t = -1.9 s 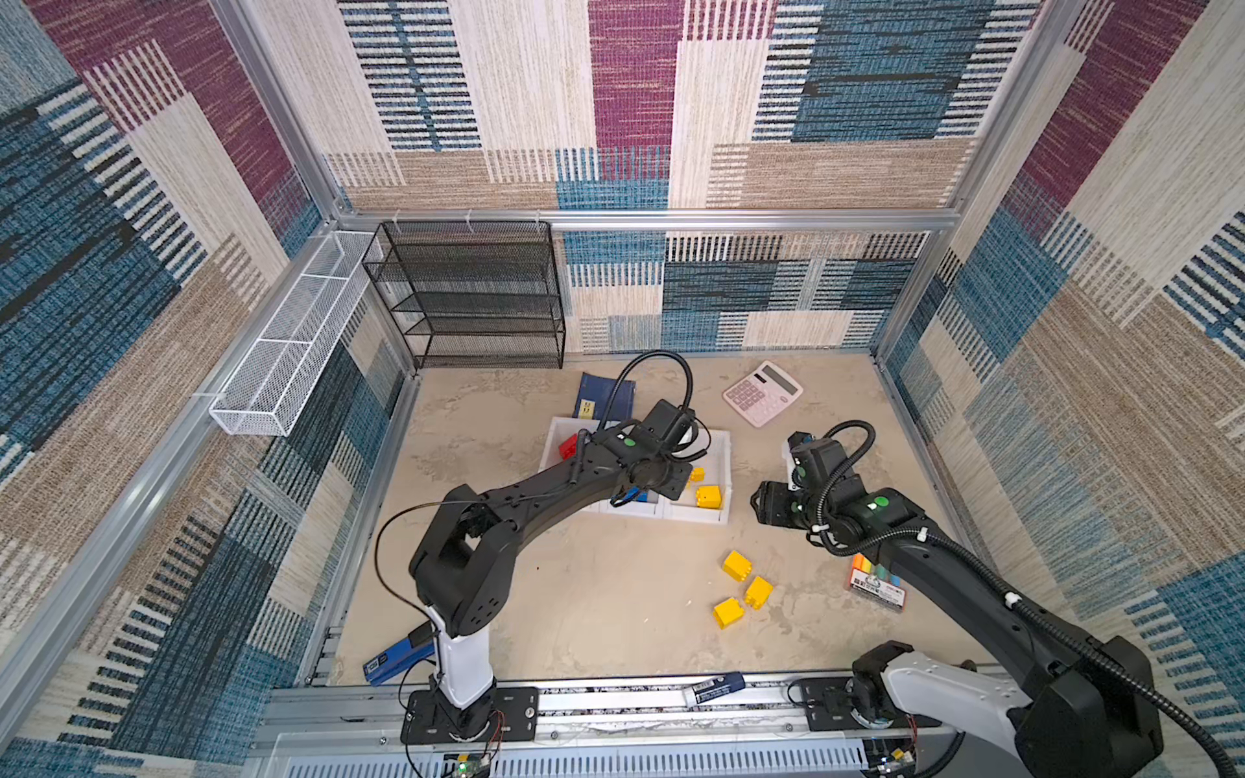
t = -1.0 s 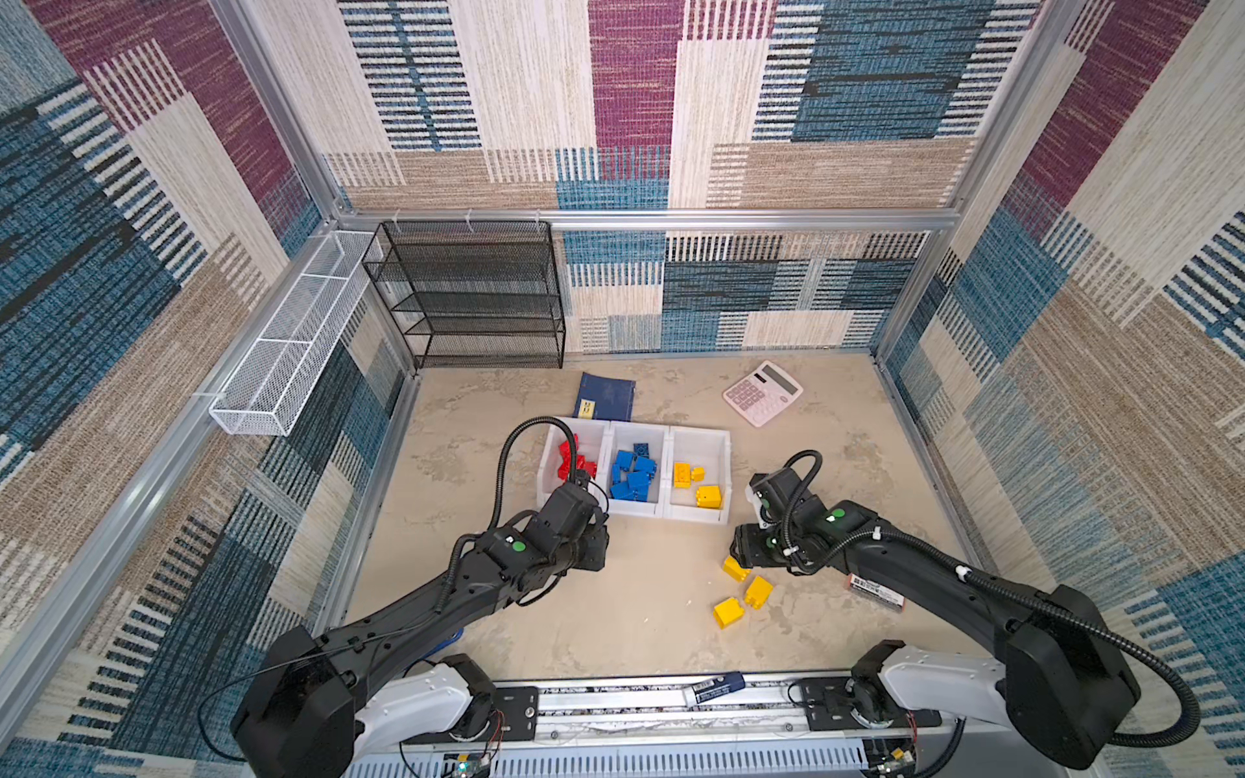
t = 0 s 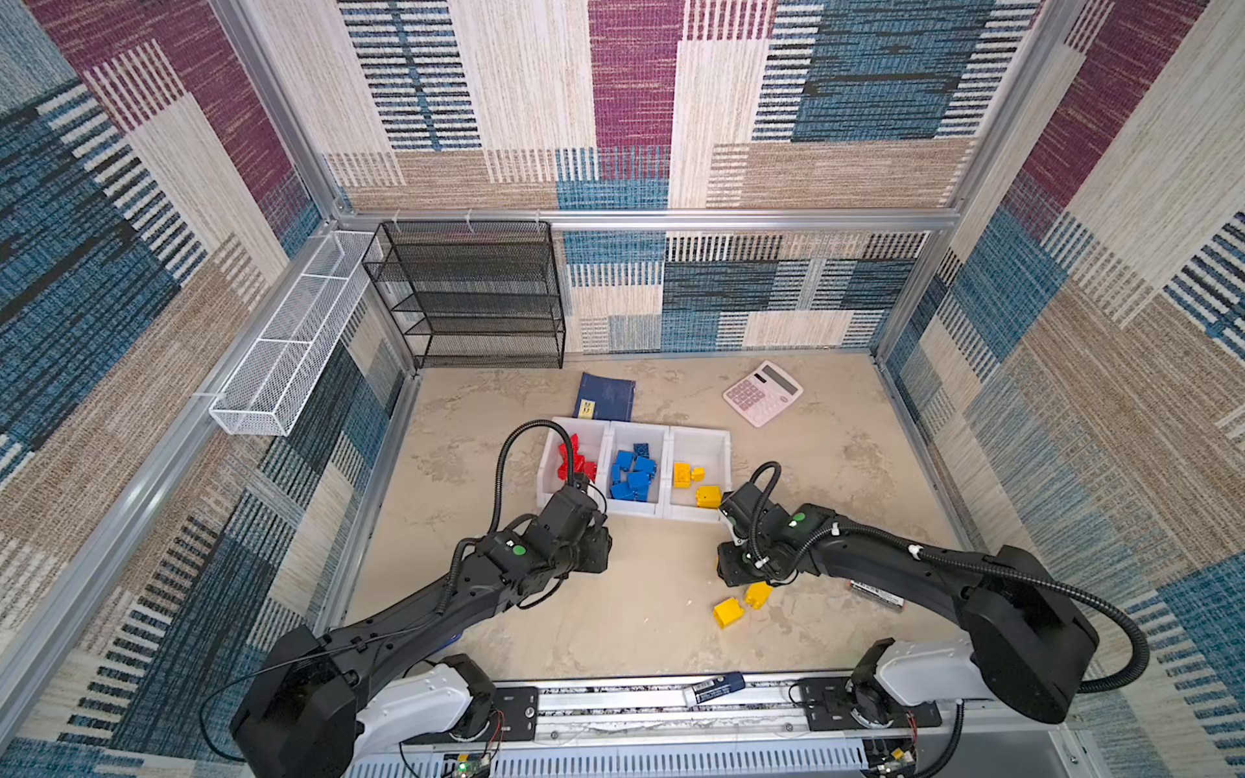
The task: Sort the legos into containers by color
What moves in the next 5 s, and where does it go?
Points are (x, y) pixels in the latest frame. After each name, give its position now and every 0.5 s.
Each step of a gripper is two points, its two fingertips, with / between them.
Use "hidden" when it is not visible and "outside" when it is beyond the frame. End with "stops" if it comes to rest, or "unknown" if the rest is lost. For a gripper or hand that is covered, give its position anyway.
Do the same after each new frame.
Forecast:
robot's right gripper: (718, 574)/(738, 570) (716, 559)/(732, 557) (701, 474)/(716, 472) (695, 472)/(724, 469) (700, 473)/(730, 470) (708, 531)/(737, 524) (714, 582)/(742, 575) (712, 613)/(738, 603) (716, 619)/(737, 611) (687, 554)/(709, 546) (682, 469)/(702, 463)

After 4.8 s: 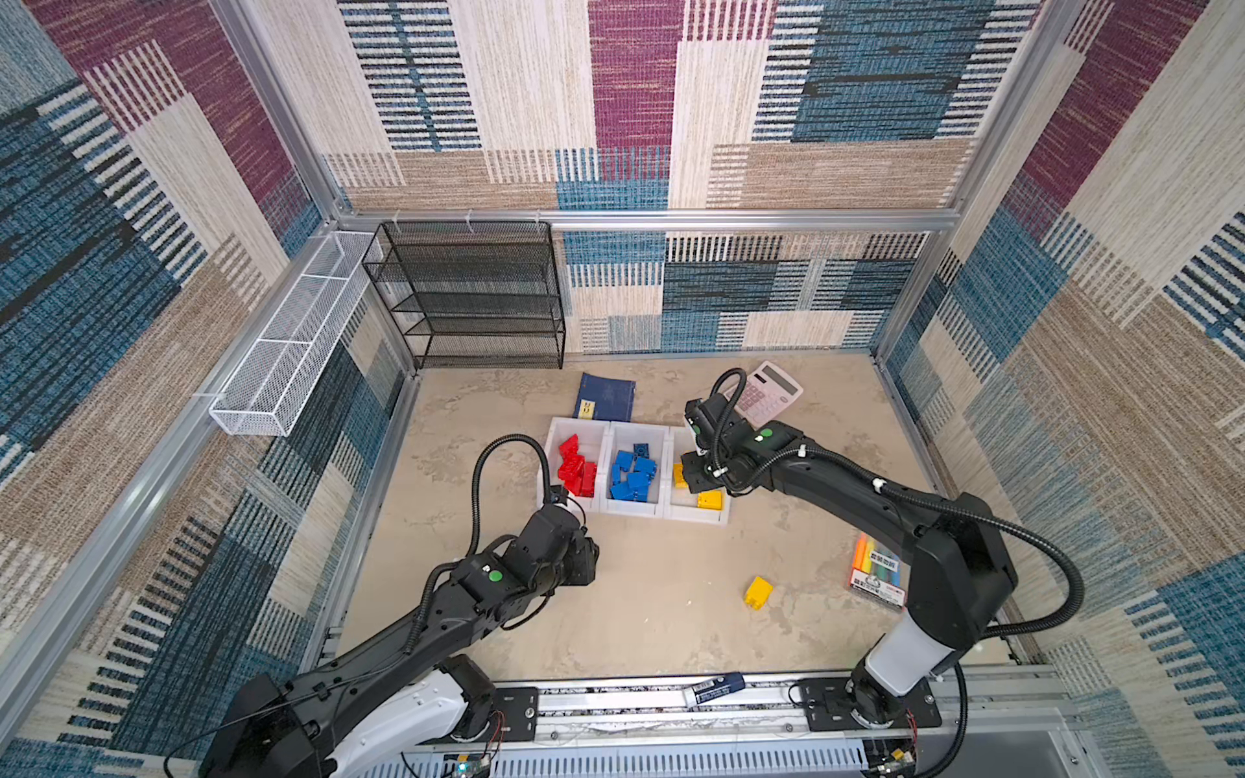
yellow lego brick: (757, 591) (757, 591) (757, 591) (757, 591) (757, 591) (757, 591) (757, 593) (755, 597) hidden hidden (712, 467)
robot's left gripper: (574, 551)/(598, 550) (569, 557)/(594, 556) (567, 558)/(592, 557) (569, 561)/(594, 560) (571, 560)/(596, 559) (571, 563)/(595, 562) (571, 564)/(596, 563) (571, 563)/(596, 562) (569, 561)/(594, 560) (557, 559)/(583, 557) (536, 527)/(570, 526)
robot's right gripper: (684, 476)/(705, 470) (679, 474)/(708, 465) (690, 473)/(721, 465) (740, 542)/(774, 539) (753, 565)/(785, 567) (746, 588)/(779, 592) (742, 590)/(768, 593) (743, 588)/(760, 590) (698, 470)/(714, 469) (685, 464)/(710, 460) (693, 436)/(740, 430)

